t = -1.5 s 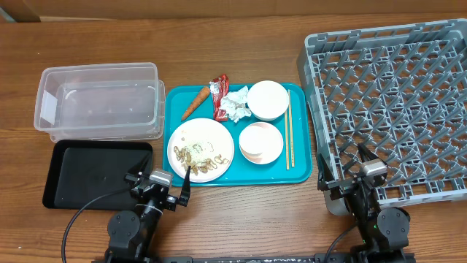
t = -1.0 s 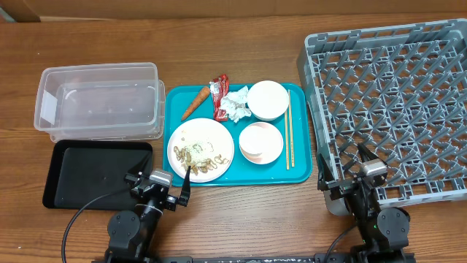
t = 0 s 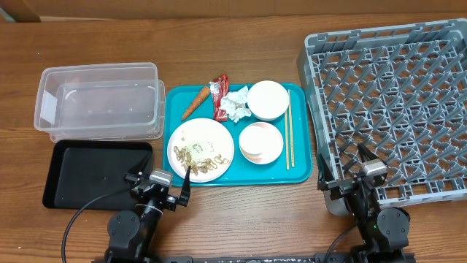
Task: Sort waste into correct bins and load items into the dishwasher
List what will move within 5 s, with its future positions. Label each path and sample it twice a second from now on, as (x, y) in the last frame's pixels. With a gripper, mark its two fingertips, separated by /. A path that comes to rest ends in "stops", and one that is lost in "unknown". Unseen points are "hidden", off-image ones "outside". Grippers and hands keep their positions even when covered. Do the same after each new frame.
white cup: (255, 140) (255, 140) (255, 140) (255, 140) (255, 140) (255, 140) (253, 127) (250, 111) (237, 93) (252, 103) (255, 104)
robot's left gripper: (150, 154)/(188, 167) (150, 154)/(188, 166) (155, 145)/(195, 164) (161, 100)/(200, 118) (190, 108)/(213, 112) (237, 137)/(253, 144) (244, 140)/(244, 140) (234, 108)/(234, 108) (225, 94)/(225, 94) (241, 103)/(241, 103) (230, 104)/(240, 96)
robot's right gripper: (321, 154)/(358, 144) (320, 154)/(358, 144) (320, 155)/(354, 141) (320, 123)/(356, 118) (290, 122)/(317, 123) (293, 125)/(321, 131) (294, 125)/(323, 131) (292, 125)/(321, 130) (270, 111)/(282, 101) (254, 116)/(264, 100) (264, 118)/(276, 109)

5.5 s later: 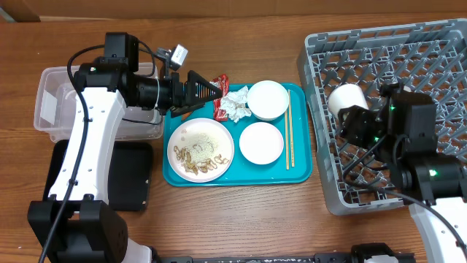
white cup: (348, 102) (349, 141) (342, 145) stops
pink bowl: (261, 143) (261, 143) (261, 143) (261, 143) (261, 143) (261, 142) (262, 140) (262, 137) (279, 114) (355, 75) (399, 70)
robot's left gripper: (205, 103)/(221, 93) (198, 113)/(218, 102) (199, 115)/(219, 106) (219, 123)/(241, 129) (186, 126)/(207, 127) (76, 139)/(118, 114) stops
robot's right gripper: (341, 113)/(363, 121) (347, 145)/(368, 156) (338, 128)/(368, 144) (329, 93)/(357, 105) (289, 130)/(305, 132) (282, 144)/(294, 145) (281, 145)/(287, 145) (283, 142)/(283, 142) (296, 129)/(296, 129) (395, 73)/(395, 73) (419, 88)/(419, 88)

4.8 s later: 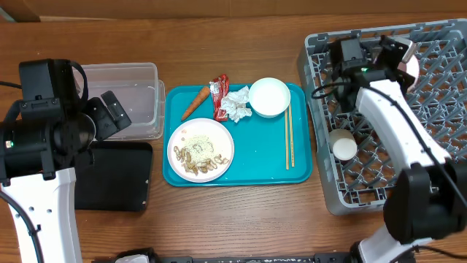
pink bowl: (398, 69) (400, 71) (401, 74) (378, 78) (358, 80) (357, 81) (357, 81) (357, 81) hidden (357, 81) (357, 81)
white bowl: (269, 97) (269, 97) (269, 97) (269, 97) (269, 97) (268, 100) (267, 102) (321, 74) (408, 54) (444, 77) (432, 85)
crumpled white napkin: (236, 104) (236, 104) (236, 104) (236, 104) (236, 104) (235, 104) (230, 108) (225, 111) stops
robot's right gripper: (415, 83)/(415, 83) (423, 80)/(423, 80) (417, 83)/(417, 83) (368, 76)/(390, 78) (291, 82)/(311, 86) (267, 108)/(279, 117) (272, 120)/(272, 121) (332, 82)/(332, 82) (454, 80)/(455, 80) (452, 96)/(452, 96) (442, 98)/(442, 98)

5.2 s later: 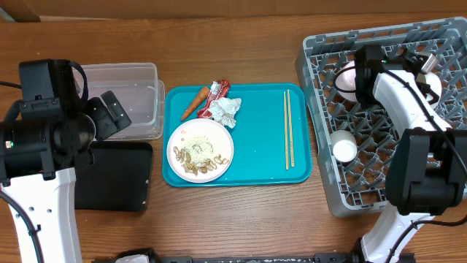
white bowl: (426, 89) hidden (390, 96) stops
wooden chopstick: (286, 130) (286, 130) (286, 130) (286, 130) (286, 130) (281, 129) (289, 113) (330, 74) (326, 95) stops
robot's right gripper: (438, 100)/(438, 100) (398, 94)/(417, 99) (341, 84)/(368, 89) (272, 127)/(286, 128) (278, 137)/(289, 138) (282, 143)/(284, 143) (290, 113)/(291, 113) (332, 85)/(332, 85) (309, 99)/(324, 95) (282, 120)/(297, 121) (290, 132)/(290, 132)

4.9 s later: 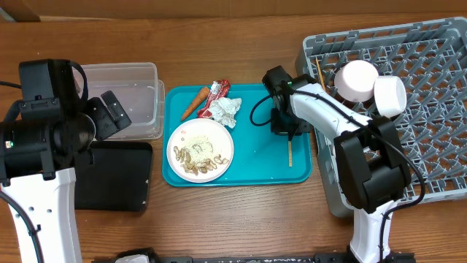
wooden chopstick: (289, 128) (286, 121) (336, 68) (330, 86) (326, 97) hidden (326, 97) stops
robot's right gripper: (290, 132)/(292, 132) (289, 122)/(289, 122) (337, 79)/(337, 79) (312, 91)/(327, 87) (274, 105)/(290, 103) (265, 102)/(304, 90) (303, 115)/(346, 110) (355, 111)/(401, 111) (335, 150)/(374, 146) (331, 153)/(368, 149) (331, 153)/(368, 149)

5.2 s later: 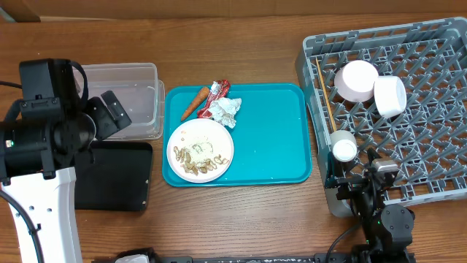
crumpled white napkin: (225, 111) (225, 111) (225, 111) (225, 111) (189, 104) (145, 95) (135, 94) stops
red wrapper: (214, 99) (214, 99) hidden hidden (214, 99) (214, 99) (195, 99) (171, 99) (147, 99) (136, 103) (127, 107)
robot's left gripper: (77, 137)/(119, 113) (164, 92)/(199, 78) (220, 100)/(245, 102) (230, 110)/(230, 110) (199, 91)/(199, 91) (128, 77)/(146, 68) (206, 75)/(236, 78) (219, 95)/(219, 95) (161, 75)/(161, 75) (141, 78)/(159, 70) (201, 85)/(220, 89)

